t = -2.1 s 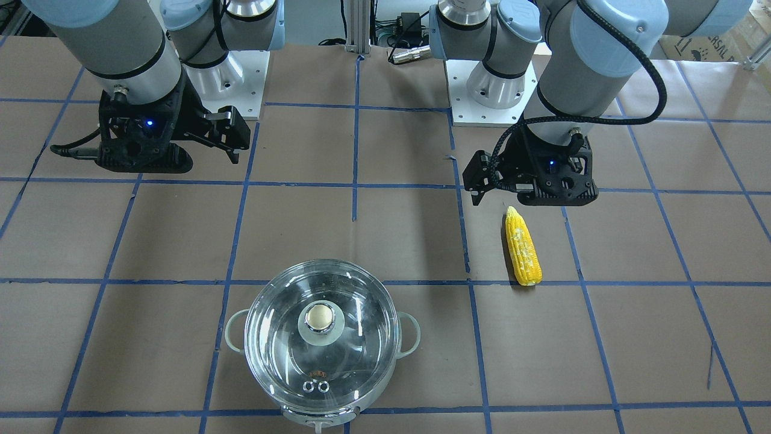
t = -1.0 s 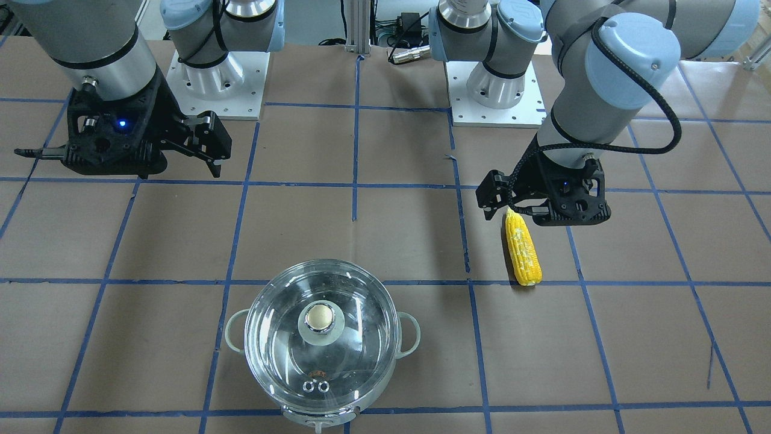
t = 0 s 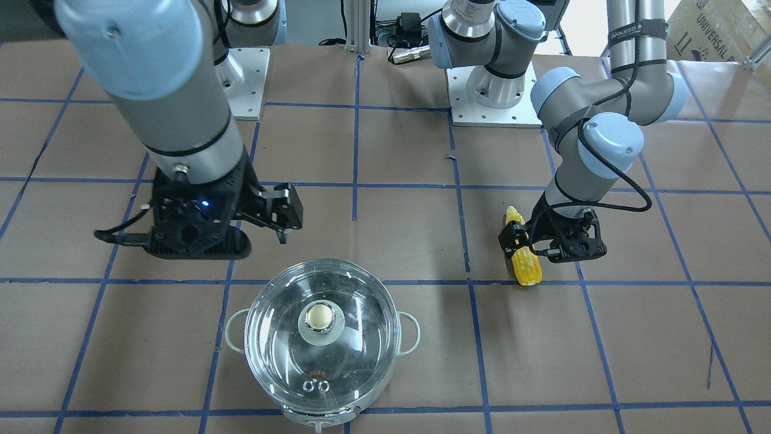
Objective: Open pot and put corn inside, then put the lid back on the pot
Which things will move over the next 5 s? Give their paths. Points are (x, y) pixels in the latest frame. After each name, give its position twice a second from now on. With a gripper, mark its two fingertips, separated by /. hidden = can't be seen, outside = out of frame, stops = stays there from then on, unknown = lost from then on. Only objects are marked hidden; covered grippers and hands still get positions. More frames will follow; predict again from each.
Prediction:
glass pot lid: (320, 333) (320, 333) (320, 333) (320, 333) (320, 333) (317, 333) (245, 338) (166, 344) (129, 329) (116, 302) (107, 282)
yellow corn cob: (522, 247) (520, 247) (519, 247) (518, 247) (518, 247) (518, 247) (521, 245) (525, 242) (491, 254) (436, 274) (388, 289)
robot's left gripper: (550, 249)/(509, 253) (535, 249)/(496, 253) (534, 252)/(495, 254) (536, 252)/(496, 254) (534, 252)/(495, 253) (536, 252)/(497, 253) (535, 253)/(507, 255) (527, 249)/(516, 250) (528, 251)/(518, 252) (456, 281)/(445, 283) (397, 294)/(385, 297)
robot's right gripper: (278, 234)/(213, 234) (336, 305)/(276, 304) (342, 331)/(287, 327) (349, 324)/(299, 321) (340, 319)/(308, 317) (332, 320)/(301, 318) (273, 329)/(238, 329) (174, 333)/(137, 335) (120, 326)/(83, 329) (118, 289)/(82, 292) (118, 267)/(84, 269)

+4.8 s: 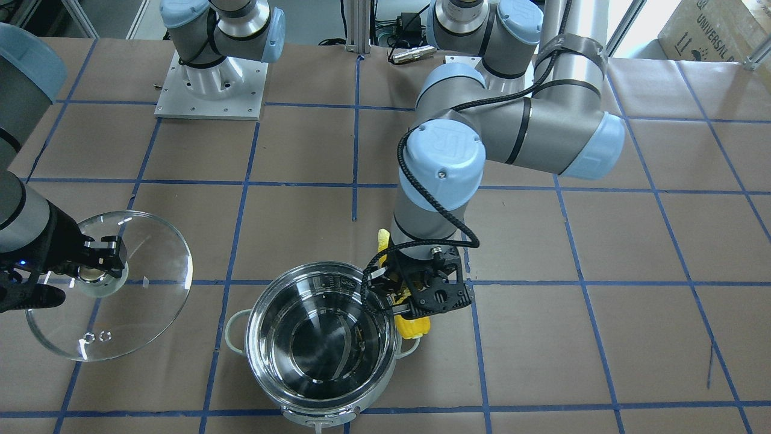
glass pot lid: (108, 285) (108, 281) (108, 278) (108, 278) (108, 279) (109, 284) (110, 289) (143, 297) (210, 309) (308, 344) (317, 341)
yellow corn cob: (401, 287) (378, 292) (362, 297) (339, 318) (328, 328) (332, 335) (336, 341) stops
robot's left gripper: (413, 293)/(401, 296) (382, 297)/(370, 300) (367, 306)/(356, 309) (339, 328)/(327, 330) (333, 333)/(320, 334) (353, 326)/(304, 329) (389, 315)/(334, 312) (485, 260)/(434, 259) (512, 245)/(460, 247) (528, 223)/(472, 225) (532, 206)/(474, 207)
robot's right gripper: (119, 271)/(86, 273) (118, 264)/(84, 266) (118, 264)/(85, 265) (118, 264)/(85, 266) (118, 264)/(85, 266) (118, 264)/(84, 266) (112, 268)/(77, 269) (164, 278)/(128, 278) (268, 307)/(234, 306) (327, 333)/(294, 331) (344, 325)/(313, 323)

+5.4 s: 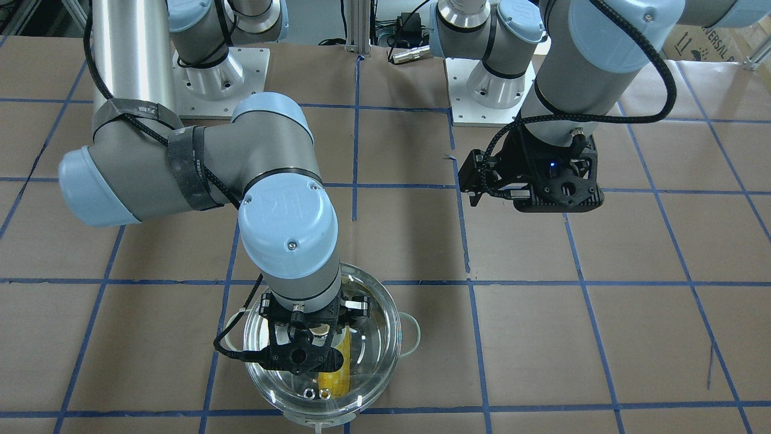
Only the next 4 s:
robot's left gripper: (533, 200)/(475, 201) (533, 201)/(475, 202) (532, 202)/(475, 203) (530, 204)/(474, 205) (530, 208)/(473, 209) (526, 212)/(471, 213) stops
robot's right gripper: (338, 325)/(307, 324) (336, 324)/(305, 323) (335, 321)/(305, 319) (336, 321)/(306, 319) (335, 322)/(301, 319) (320, 327)/(264, 324) (253, 250)/(190, 251) (239, 178)/(178, 179) (231, 168)/(169, 170)

